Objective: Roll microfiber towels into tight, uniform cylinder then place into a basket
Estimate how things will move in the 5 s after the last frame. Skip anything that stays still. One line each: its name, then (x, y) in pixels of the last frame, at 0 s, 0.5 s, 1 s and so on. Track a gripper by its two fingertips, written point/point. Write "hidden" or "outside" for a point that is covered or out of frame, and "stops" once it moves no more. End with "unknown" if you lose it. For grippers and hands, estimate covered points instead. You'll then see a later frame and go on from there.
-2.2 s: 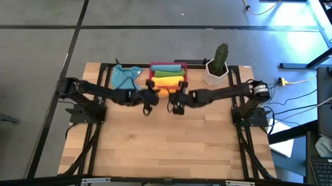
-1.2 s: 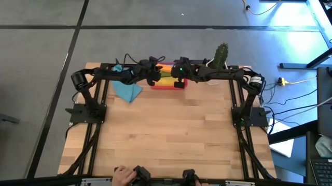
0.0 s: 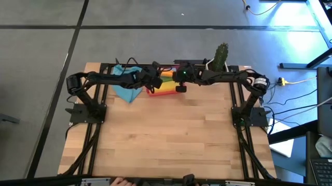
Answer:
orange towel: (167, 74) (166, 81) (166, 76) (166, 81) (166, 83) (166, 85) (166, 87) stops
robot's left gripper: (160, 71)/(160, 72) (158, 78)/(158, 78) (158, 74)/(158, 74) (158, 82)/(158, 82) (158, 83)/(157, 85) (158, 83)/(157, 87) (158, 89)/(156, 93) (157, 90)/(155, 94) (159, 88)/(156, 94) (161, 83)/(160, 90) (159, 82)/(159, 89)
robot's right gripper: (175, 75)/(175, 74) (175, 81)/(175, 80) (174, 77)/(174, 75) (173, 84)/(173, 82) (175, 87)/(174, 83) (178, 85)/(178, 79) (177, 87)/(176, 81) (169, 88)/(169, 85) (170, 89)/(170, 89) (171, 91)/(171, 91) (169, 89)/(169, 88)

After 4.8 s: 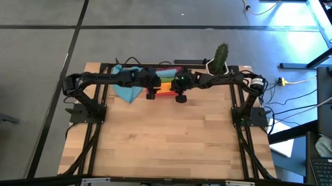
orange towel: (164, 88) (163, 89) (164, 90) (164, 90) (164, 90) (163, 90) (162, 90) (162, 90) (162, 90) (163, 85) (164, 81)
robot's left gripper: (160, 82)/(160, 89) (157, 86)/(157, 92) (159, 84)/(158, 91) (158, 84)/(158, 91) (157, 83)/(157, 90) (156, 78)/(156, 85) (156, 74)/(157, 81) (149, 77)/(151, 85) (145, 78)/(148, 85) stops
robot's right gripper: (170, 91)/(170, 90) (170, 87)/(170, 87) (173, 90)/(173, 90) (173, 91)/(173, 90) (173, 93)/(173, 92) (173, 91)/(173, 91) (173, 89)/(173, 89) (173, 95)/(173, 94) (168, 100)/(168, 100) (165, 92)/(165, 91) (163, 91)/(163, 91)

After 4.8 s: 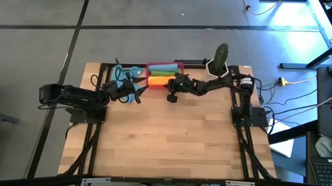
blue microfiber towel: (126, 82) (126, 82) (126, 82) (126, 82) (126, 82) (126, 82) (126, 82) (126, 82) (128, 82) (133, 85) (142, 96)
robot's left gripper: (147, 78)/(150, 85) (150, 88)/(152, 95) (150, 106)/(151, 112) (147, 101)/(150, 107) (132, 83)/(137, 87) (129, 84)/(134, 88) (129, 86)/(134, 89) (130, 88)/(134, 91) (131, 88)/(132, 88) (140, 86)/(140, 86) (150, 104)/(150, 104)
robot's right gripper: (164, 86)/(164, 86) (162, 97)/(162, 97) (171, 113)/(171, 113) (173, 116)/(173, 116) (174, 113)/(174, 113) (172, 108)/(172, 106) (172, 109)/(172, 104) stops

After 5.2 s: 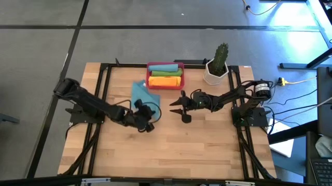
blue microfiber towel: (145, 100) (150, 107) (153, 109) stops
robot's left gripper: (155, 111)/(155, 111) (164, 127)/(164, 127) (168, 121)/(169, 126) (143, 94)/(146, 97) (143, 88)/(145, 92) (140, 87)/(141, 91) (140, 88)/(141, 91) (141, 86)/(141, 90) (141, 90)/(142, 93) (143, 90)/(143, 90) (143, 87)/(143, 87)

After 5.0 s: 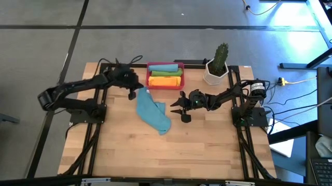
blue microfiber towel: (153, 111) (153, 111) (155, 112) (155, 112) (154, 111) (153, 109) (153, 106) (153, 102) (159, 87) (165, 86) (165, 91)
robot's left gripper: (143, 87)/(143, 87) (145, 92)/(145, 92) (144, 93)/(144, 93) (144, 90)/(144, 90) (140, 88)/(140, 88) (139, 85)/(139, 85) (136, 82)/(136, 82) (135, 82)/(135, 82) (133, 74)/(133, 74) (134, 77)/(134, 77) (135, 83)/(135, 83)
robot's right gripper: (171, 111)/(170, 106) (171, 114)/(170, 109) (166, 111)/(165, 106) (169, 121)/(166, 115) (172, 130)/(169, 125) (172, 129)/(170, 127) (172, 129)/(172, 128) (176, 114)/(175, 114) (187, 84)/(187, 84) (196, 84)/(196, 84) (201, 93)/(201, 93)

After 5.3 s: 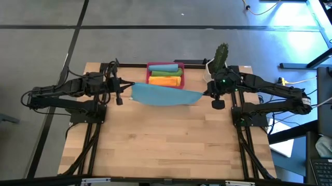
blue microfiber towel: (165, 95) (166, 91) (167, 95) (169, 115) (171, 125) (170, 122) (169, 119) stops
robot's left gripper: (135, 83)/(135, 83) (134, 75)/(134, 75) (136, 90)/(136, 90) (140, 122)/(140, 122) (141, 139)/(141, 139) (138, 113)/(138, 113) (140, 106)/(140, 106) (139, 99)/(140, 103) (155, 113)/(156, 117) (146, 114)/(147, 118) (146, 106)/(147, 110)
robot's right gripper: (203, 95)/(203, 94) (203, 79)/(203, 79) (200, 95)/(200, 95) (203, 129)/(203, 129) (205, 139)/(205, 139) (201, 115)/(201, 115) (199, 110)/(199, 110) (198, 108)/(199, 105) (197, 107)/(198, 103) (197, 115)/(197, 114) (199, 128)/(199, 128)

